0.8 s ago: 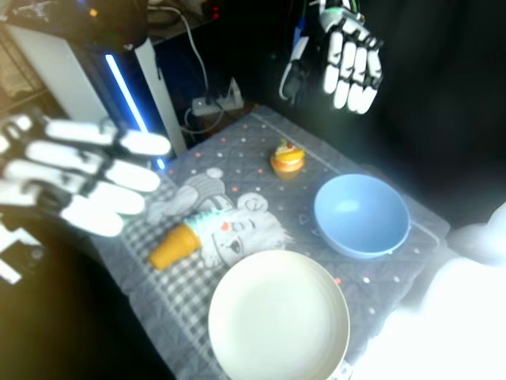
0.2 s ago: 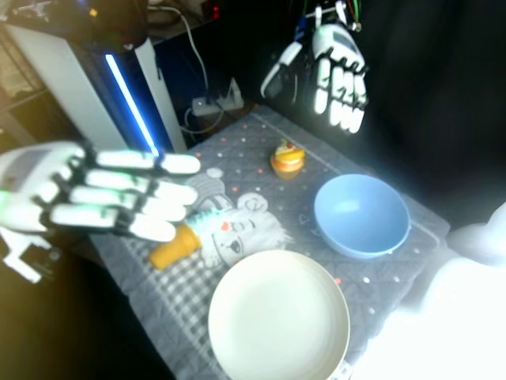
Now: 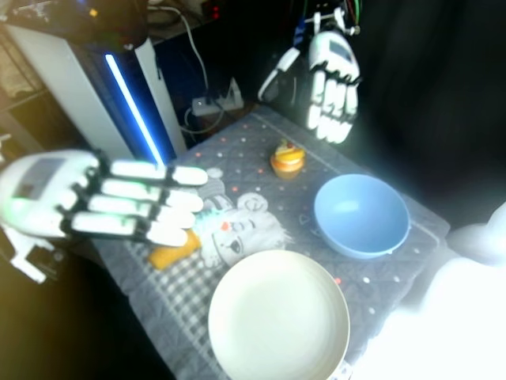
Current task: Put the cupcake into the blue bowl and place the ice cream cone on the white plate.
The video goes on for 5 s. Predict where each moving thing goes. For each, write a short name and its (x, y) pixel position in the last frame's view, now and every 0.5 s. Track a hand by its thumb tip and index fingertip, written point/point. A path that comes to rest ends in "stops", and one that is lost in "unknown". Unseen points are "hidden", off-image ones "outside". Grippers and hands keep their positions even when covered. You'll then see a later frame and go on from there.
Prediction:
orange cupcake: (288, 160) (288, 160) (288, 160) (288, 160) (288, 160) (287, 158) (284, 153) (282, 150) (290, 154) (311, 144) (369, 151)
ice cream cone: (187, 237) (187, 237) (187, 237) (187, 237) (187, 237) (186, 237) (184, 237) (183, 238) (185, 237) (187, 234) (234, 262)
left robot hand: (145, 186)/(206, 177) (154, 198)/(214, 201) (162, 201)/(228, 211) (168, 202)/(236, 219) (170, 199)/(236, 223) (172, 204)/(231, 225) (177, 216)/(221, 231) (179, 225)/(213, 237) (182, 222)/(217, 234) (182, 221)/(217, 230) (227, 244)/(265, 258)
right robot hand: (261, 100)/(311, 128) (259, 106)/(292, 146) (262, 110)/(300, 153) (263, 115)/(301, 161) (261, 120)/(293, 169) (263, 125)/(287, 171) (270, 132)/(284, 162) (274, 136)/(282, 158) (281, 136)/(291, 159) (298, 124)/(311, 145) (349, 130)/(373, 140)

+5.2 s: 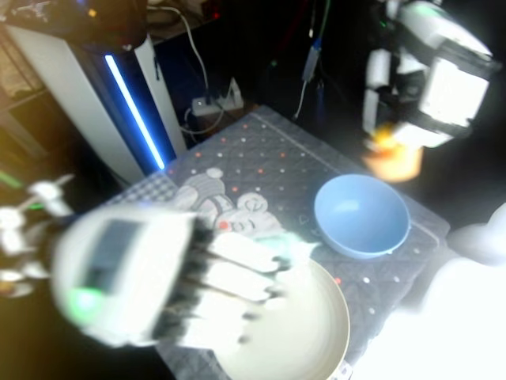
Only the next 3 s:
orange cupcake: (392, 154) (395, 208) (378, 213) (374, 209) (369, 208) (357, 216) (350, 222)
ice cream cone: (253, 273) (273, 298) (277, 291) (278, 294) (278, 298) (275, 298) (274, 298)
blue bowl: (362, 216) (362, 216) (362, 216) (368, 212) (371, 209) (366, 214) (362, 217)
left robot hand: (245, 253)/(285, 269) (267, 281)/(312, 312) (270, 274)/(316, 304) (270, 253)/(339, 288) (267, 234)/(356, 272) (256, 222)/(346, 255) (250, 215)/(341, 245)
right robot hand: (369, 132)/(398, 139) (376, 191)/(406, 205) (361, 198)/(387, 212) (352, 195)/(397, 227) (342, 188)/(406, 234) (334, 169)/(405, 211) (330, 157)/(405, 198)

